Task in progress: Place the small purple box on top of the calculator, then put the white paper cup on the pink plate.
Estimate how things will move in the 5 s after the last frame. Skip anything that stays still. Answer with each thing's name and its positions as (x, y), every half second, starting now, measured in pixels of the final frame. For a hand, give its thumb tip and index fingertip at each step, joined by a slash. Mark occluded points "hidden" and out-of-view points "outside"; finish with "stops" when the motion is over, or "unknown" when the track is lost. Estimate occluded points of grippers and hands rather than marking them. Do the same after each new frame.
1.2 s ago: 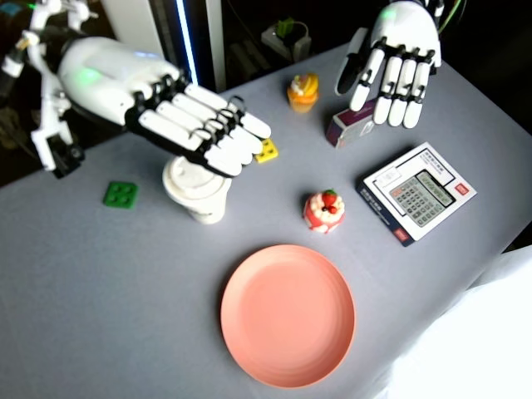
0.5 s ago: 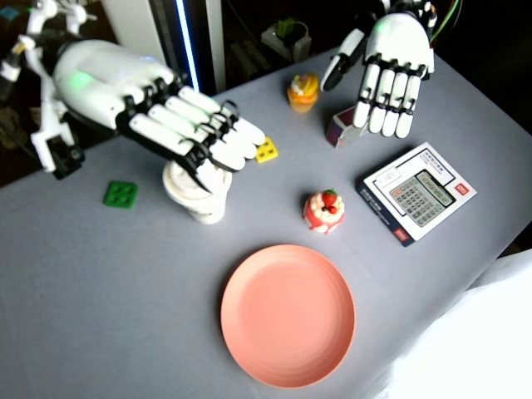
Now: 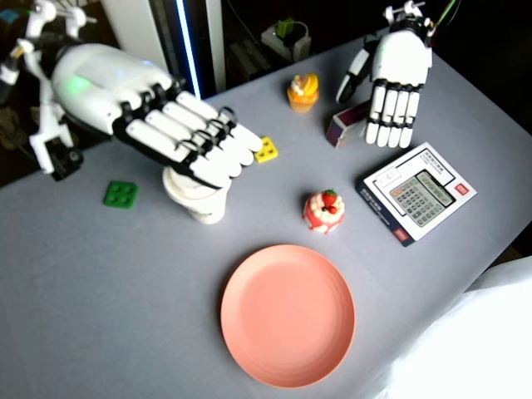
small purple box: (354, 123) (353, 122) (367, 123) (397, 139) (412, 167) (422, 179) stops
white paper cup: (198, 188) (198, 188) (198, 188) (198, 188) (198, 188) (198, 188) (198, 188) (200, 186) (203, 184) (209, 185) (247, 223)
left robot hand: (200, 117)/(259, 146) (199, 119)/(257, 150) (199, 120)/(259, 152) (200, 121)/(260, 153) (199, 121)/(259, 154) (199, 121)/(259, 153) (198, 124)/(250, 163) (200, 137)/(248, 180) (203, 157)/(253, 198) (206, 170)/(248, 203) (242, 206)/(290, 253)
right robot hand: (340, 101)/(371, 141) (344, 108)/(362, 144) (362, 110)/(378, 139) (389, 124)/(414, 156) (402, 152)/(438, 190) (399, 155)/(459, 194) (393, 124)/(469, 138) (396, 106)/(475, 103) (401, 104)/(480, 97) (398, 106)/(473, 103) (389, 106)/(451, 103)

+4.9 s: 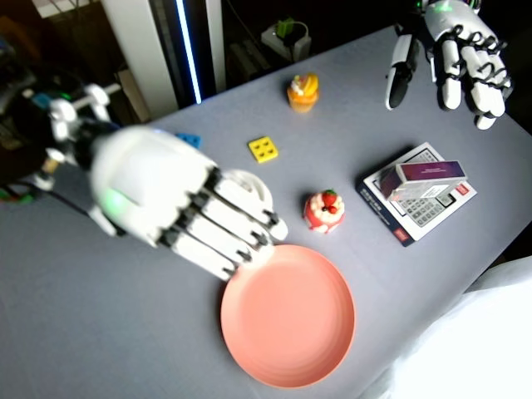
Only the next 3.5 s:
white paper cup: (239, 209) (278, 283) (281, 286) (284, 285) (287, 282) stops
left robot hand: (233, 193)/(283, 234) (278, 259)/(321, 325) (281, 262)/(322, 333) (286, 253)/(352, 342) (289, 235)/(358, 321) (280, 194)/(346, 264) (239, 116)/(300, 148) (195, 62)/(259, 68)
right robot hand: (390, 107)/(451, 106) (386, 100)/(450, 90) (386, 100)/(455, 87) (385, 99)/(454, 84) (385, 100)/(454, 87) (385, 96)/(457, 84) (387, 75)/(467, 53) (388, 52)/(477, 21)

